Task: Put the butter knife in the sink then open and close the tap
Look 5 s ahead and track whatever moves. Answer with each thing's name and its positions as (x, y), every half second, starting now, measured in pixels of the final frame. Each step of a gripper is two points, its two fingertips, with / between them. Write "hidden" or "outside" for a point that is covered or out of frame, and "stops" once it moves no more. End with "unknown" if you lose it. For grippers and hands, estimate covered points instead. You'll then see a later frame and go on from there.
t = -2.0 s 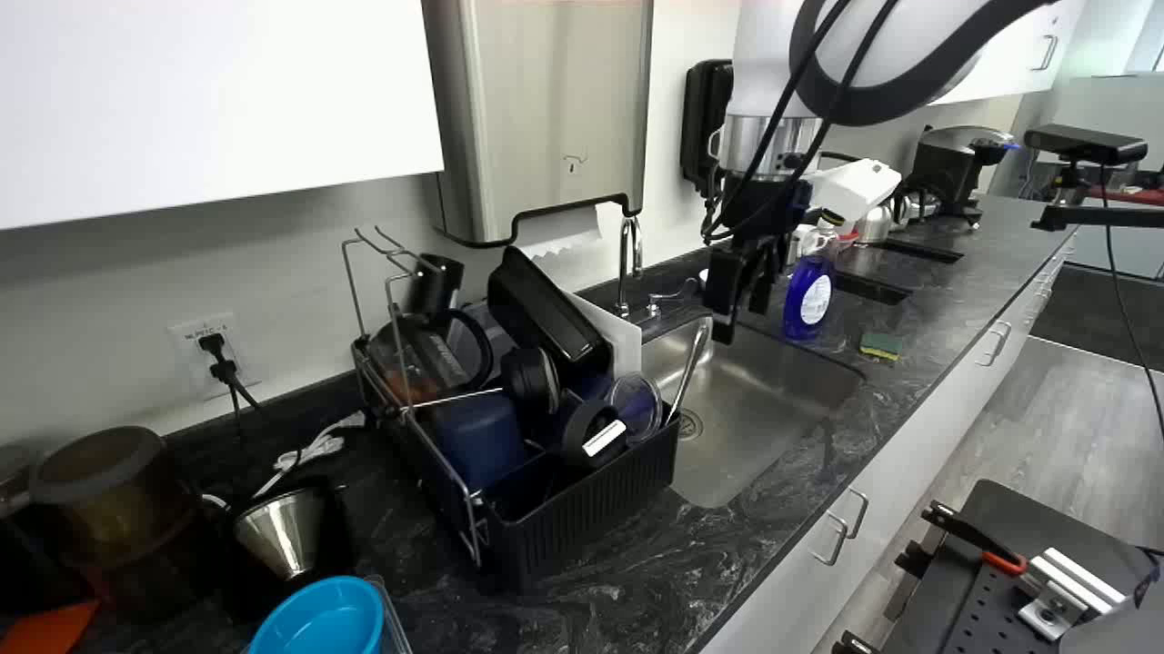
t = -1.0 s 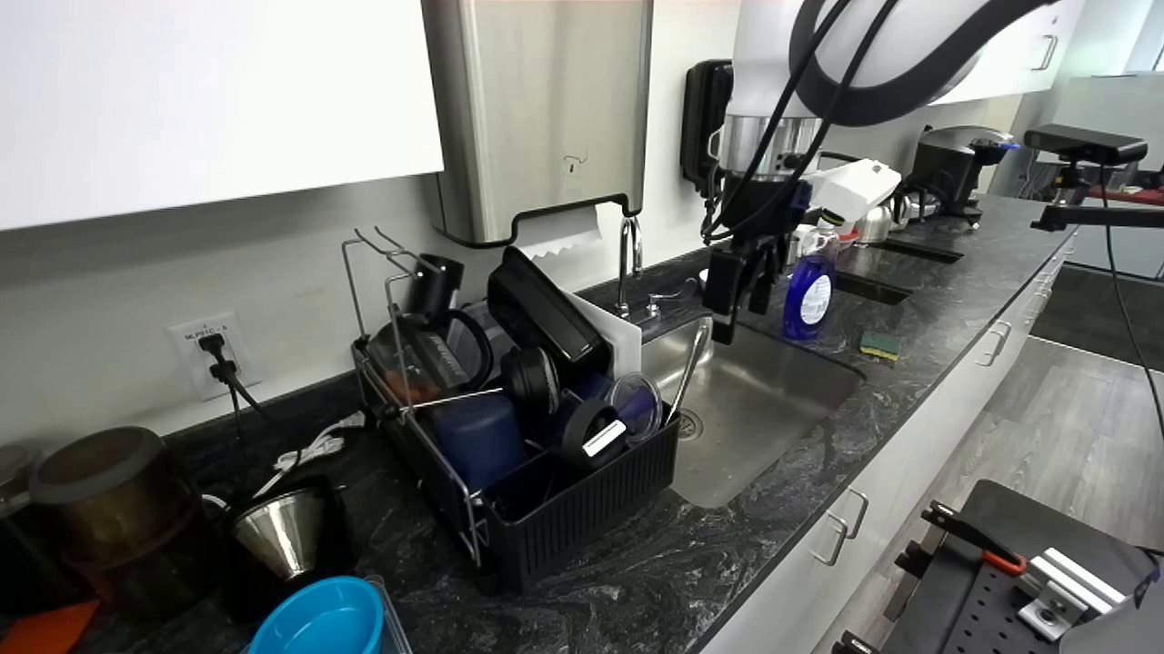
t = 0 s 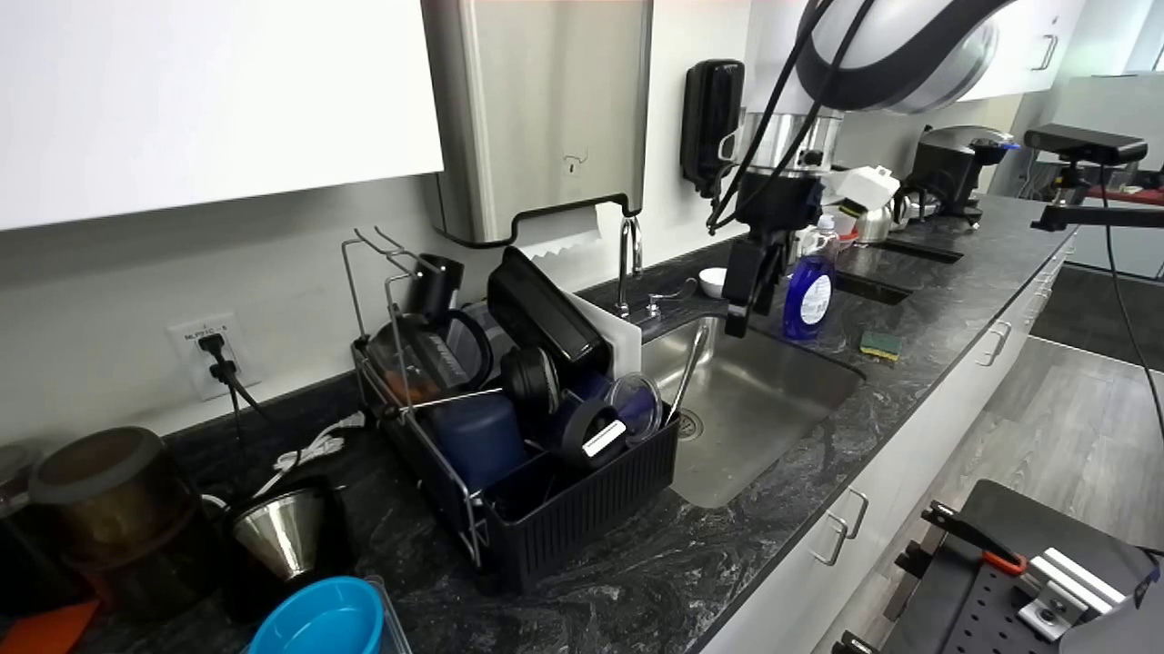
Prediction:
gripper: (758, 314)/(736, 335) (763, 303)/(750, 318) (748, 308)/(747, 314) (732, 318)/(752, 320) (735, 323)/(766, 326) (734, 323)/(765, 327) (734, 323)/(765, 327) (725, 323)/(764, 332) (722, 325)/(765, 342) (711, 329)/(756, 353) (696, 325)/(742, 348)

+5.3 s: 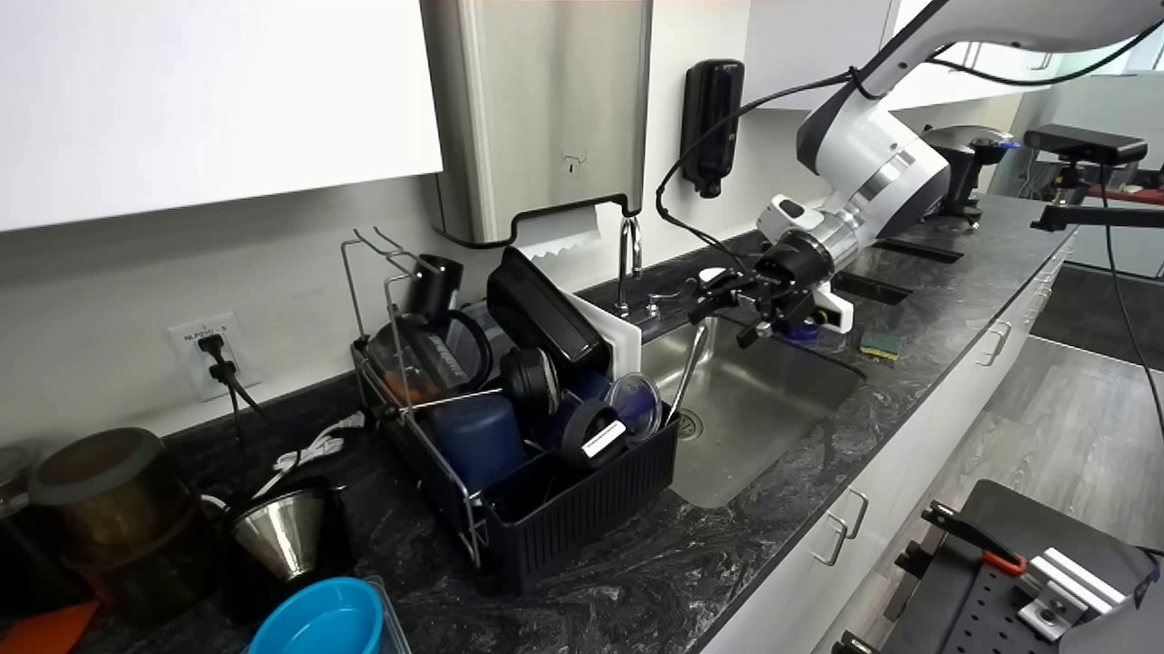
silver butter knife: (675, 398) (675, 398) (675, 398) (675, 398) (675, 398) (675, 398) (677, 398) (674, 395) (668, 387) (670, 380) (669, 370)
gripper: (692, 322)/(737, 344) (688, 334)/(735, 358) (681, 330)/(729, 351) (677, 339)/(728, 357) (672, 340)/(724, 359) (675, 346)/(708, 359) (685, 353)/(692, 356) (681, 347)/(689, 350) (675, 336)/(683, 339) (679, 326)/(688, 330) (676, 314)/(685, 317)

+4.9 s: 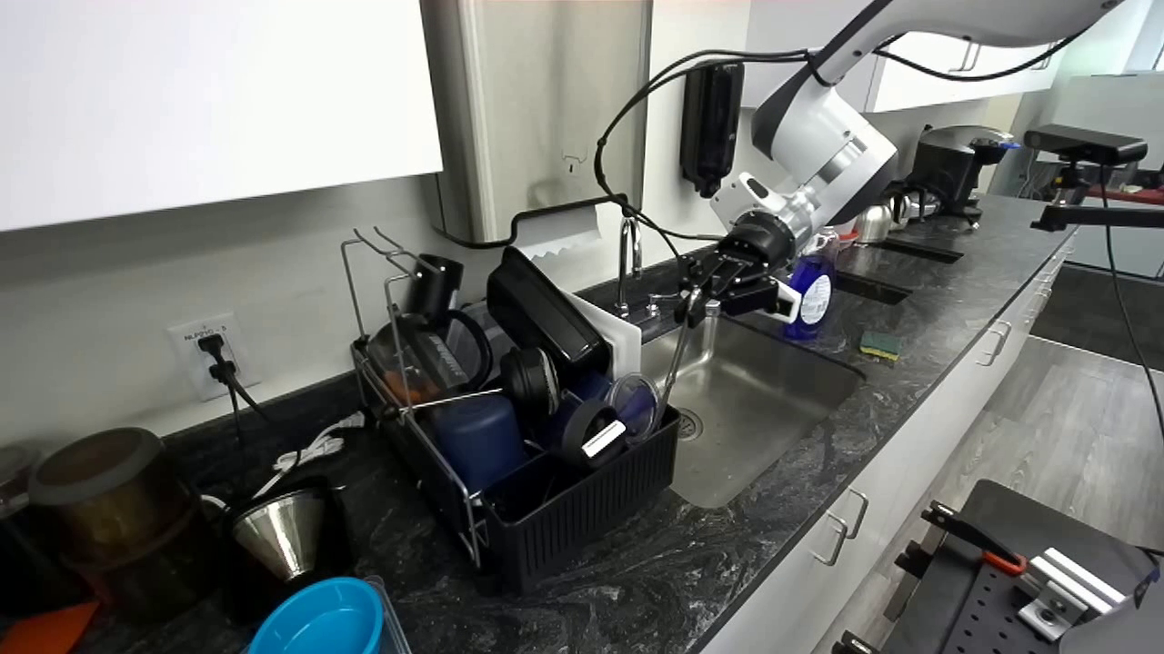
silver butter knife: (671, 374) (663, 358) (654, 342) (663, 334) (675, 328) (686, 321) (696, 305) (706, 302) (725, 341) (724, 359) (718, 375)
gripper: (678, 319)/(687, 323) (670, 299)/(678, 302) (662, 278)/(671, 281) (658, 262)/(667, 265) (662, 255)/(671, 257) (673, 264)/(682, 266) (674, 261)/(680, 264) (680, 273)/(684, 276) (692, 305)/(694, 308) (692, 323)/(694, 326) (685, 351)/(687, 355)

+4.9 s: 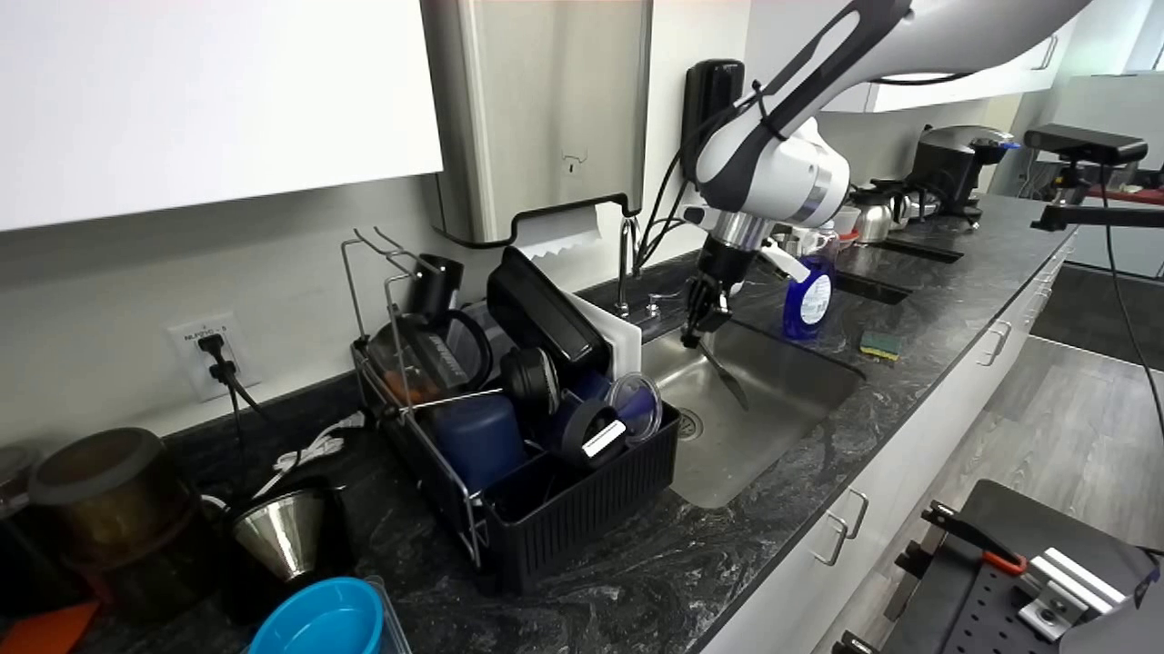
silver butter knife: (720, 371) (711, 387) (707, 394) (700, 398) (688, 398) (680, 402) (671, 404) (667, 405) hidden hidden hidden
gripper: (687, 343)/(689, 347) (682, 370)/(685, 374) (678, 375)/(681, 379) (674, 384)/(677, 389) (664, 387)/(667, 391) (660, 393)/(663, 397) (654, 389)/(657, 393) (652, 388)/(658, 396) (648, 377)/(666, 402) (650, 361)/(672, 394) (674, 350)/(691, 384)

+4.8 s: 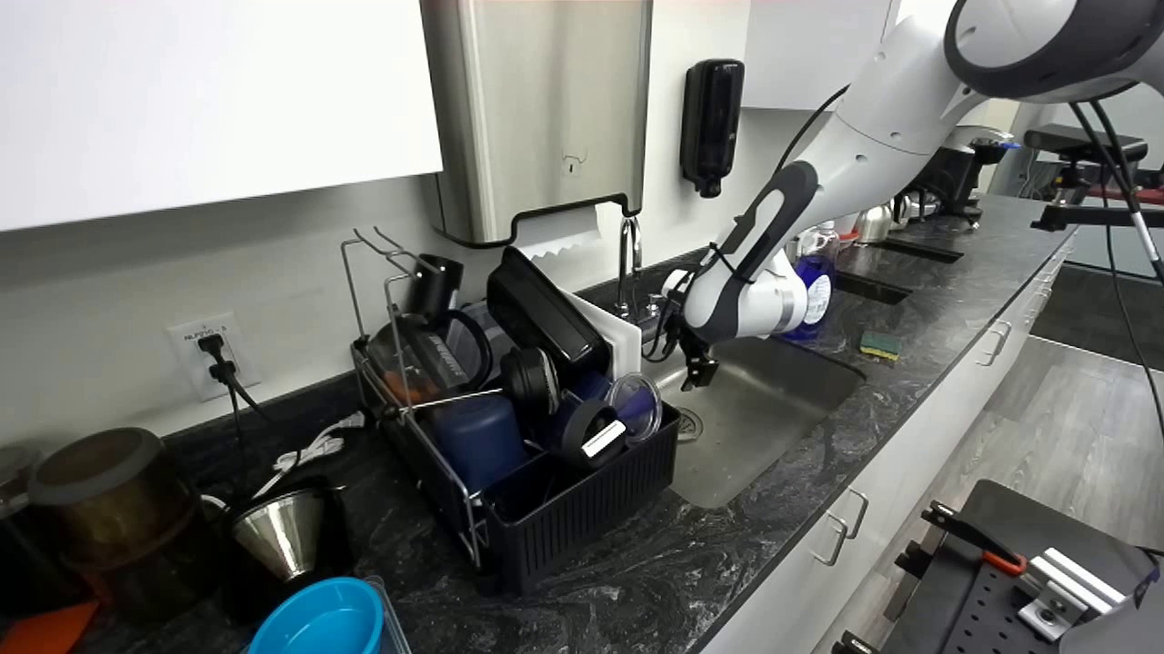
gripper: (667, 355)/(685, 388) (681, 345)/(695, 379) (694, 339)/(703, 372) (704, 328)/(709, 360) (723, 314)/(724, 345) (745, 305)/(742, 336) (746, 306)/(742, 337) (746, 307)/(742, 337) (740, 304)/(739, 335) (724, 299)/(723, 329) (715, 290)/(715, 320)

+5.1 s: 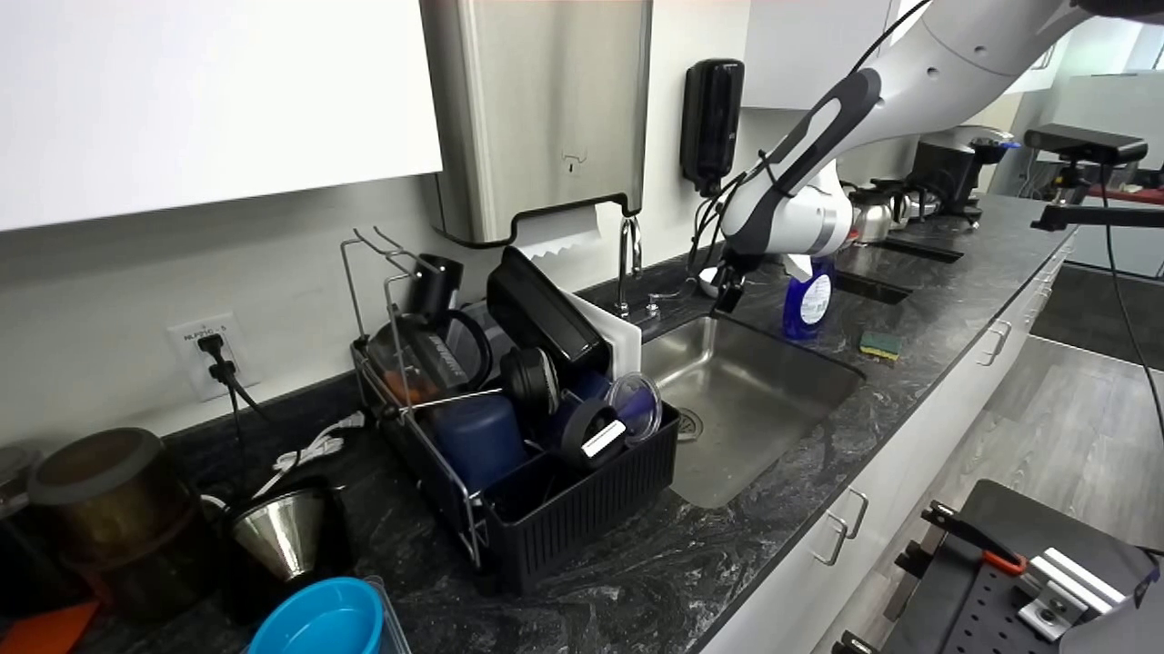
gripper: (715, 286)/(714, 316) (715, 279)/(716, 308) (709, 275)/(710, 304) (699, 275)/(702, 305) (694, 276)/(696, 305) (693, 277)/(695, 306) (685, 279)/(688, 309) (690, 268)/(692, 298) (691, 268)/(694, 298) (692, 276)/(696, 306) (694, 282)/(700, 309)

